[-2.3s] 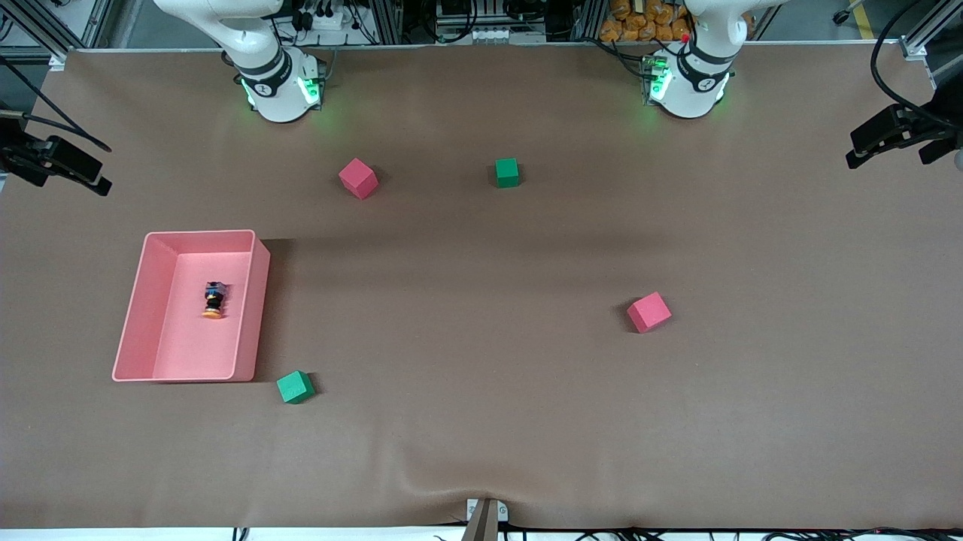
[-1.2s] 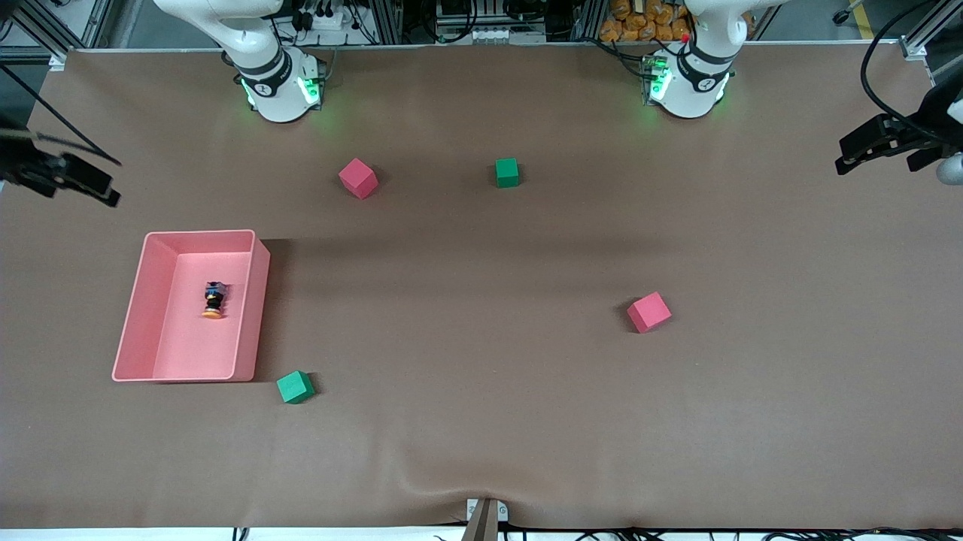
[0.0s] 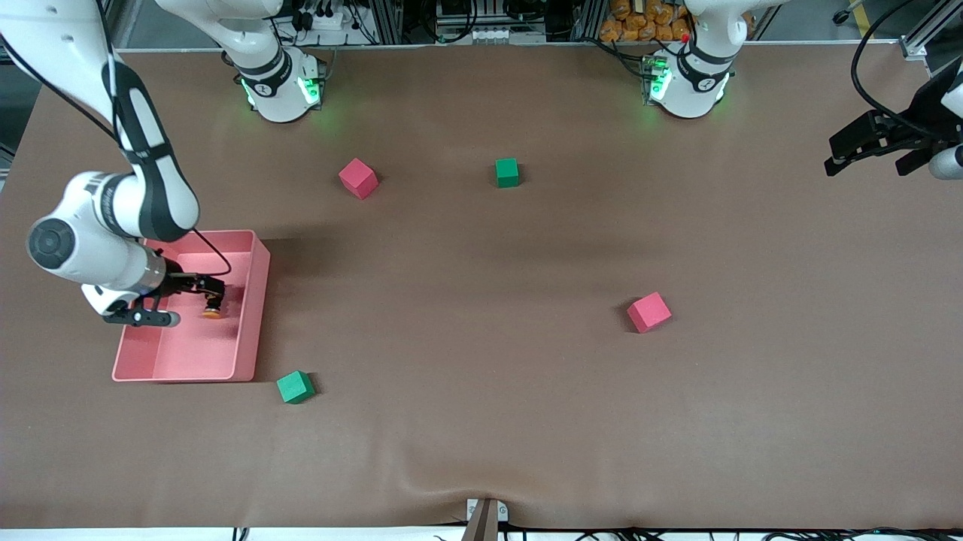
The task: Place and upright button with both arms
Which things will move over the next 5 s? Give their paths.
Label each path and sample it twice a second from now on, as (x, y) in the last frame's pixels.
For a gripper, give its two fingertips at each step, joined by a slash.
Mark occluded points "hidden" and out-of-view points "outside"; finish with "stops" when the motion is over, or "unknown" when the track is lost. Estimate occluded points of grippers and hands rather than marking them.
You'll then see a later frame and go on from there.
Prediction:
black push button with orange cap: (214, 299) (214, 299) (214, 299) (209, 298) (280, 299) (370, 301) (429, 302) hidden hidden (506, 287) (506, 287)
robot's left gripper: (830, 171)/(896, 169) (832, 172)/(898, 170) (828, 176)/(893, 174) (826, 176)/(891, 175) (823, 177)/(888, 175) (824, 176)/(888, 174) (827, 174)/(891, 172) (826, 174)/(890, 173) (798, 195)/(860, 197) (741, 227)/(798, 234) (650, 262)/(700, 269)
robot's right gripper: (180, 289)/(219, 292) (190, 298)/(227, 300) (198, 300)/(230, 303) (207, 303)/(219, 302) (179, 300)/(192, 300) (300, 303)/(315, 304) (481, 298)/(495, 298) (500, 292)/(513, 291) (494, 292)/(524, 288) (437, 310)/(481, 310) (250, 297)/(296, 310)

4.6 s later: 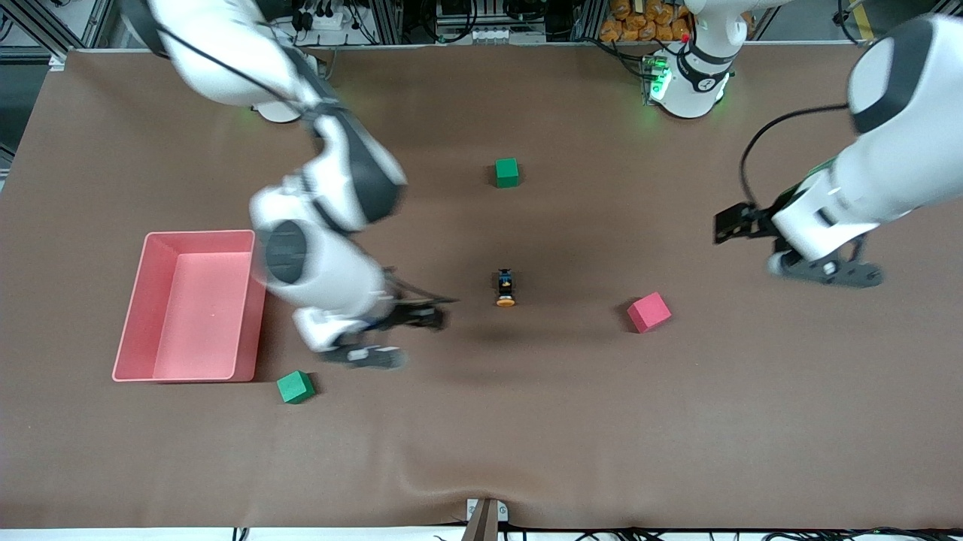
robot's left gripper: (719, 239)/(775, 247) (628, 269)/(676, 276) (548, 276)/(594, 281) (508, 279)/(550, 283) (495, 289)/(534, 292) (490, 285)/(528, 286) (492, 282)/(522, 283) (494, 282)/(519, 283) (496, 283)/(516, 283) (496, 280)/(510, 281) (493, 283)/(507, 282)
robot's right gripper: (393, 321)/(439, 325) (191, 281)/(239, 297) (52, 207)/(110, 228) (51, 193)/(106, 210) (42, 191)/(100, 205) (41, 192)/(99, 206) stops

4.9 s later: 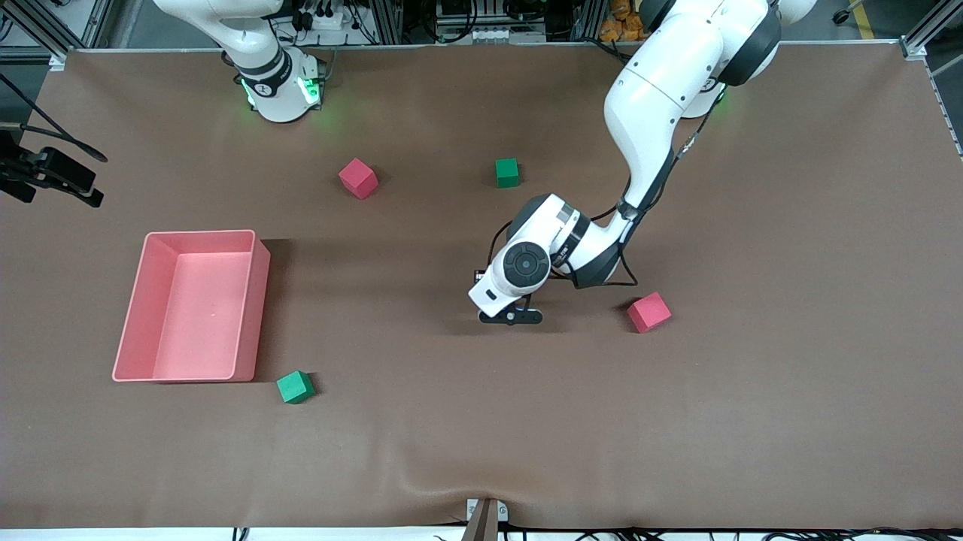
black push button with orange cap: hidden hidden (513, 323) (496, 325) (485, 324) (480, 321) (475, 317) stops
robot's left gripper: (495, 282)/(508, 282) (490, 286)/(504, 284) (502, 314)/(517, 310) (493, 329)/(508, 324) (468, 332)/(483, 329) (463, 326)/(477, 324) (468, 327)/(482, 326) (443, 307)/(479, 301) (432, 272)/(465, 255) (426, 235)/(461, 210) (500, 234)/(541, 202)

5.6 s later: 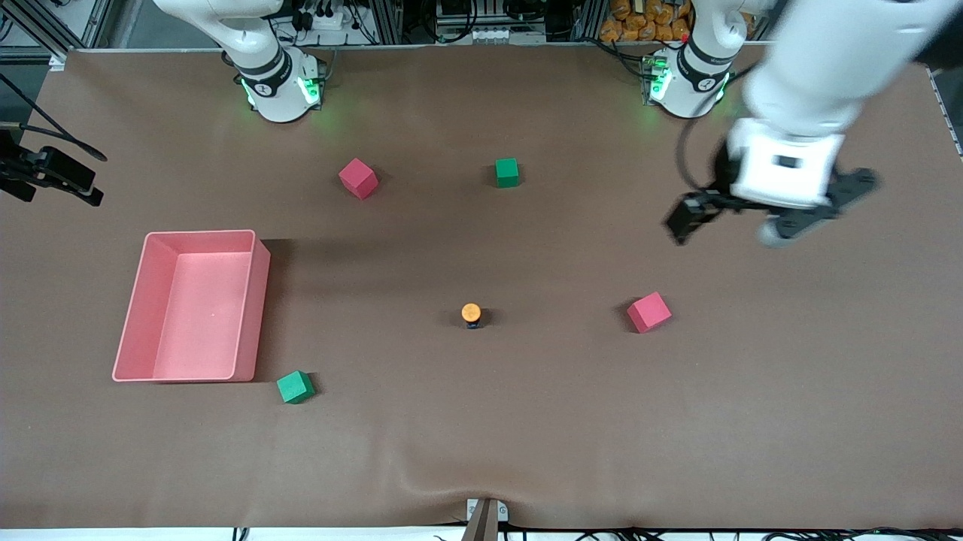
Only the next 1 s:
robot's left gripper: (679, 241)/(731, 211) (835, 216)/(900, 198) (832, 193)/(898, 182)

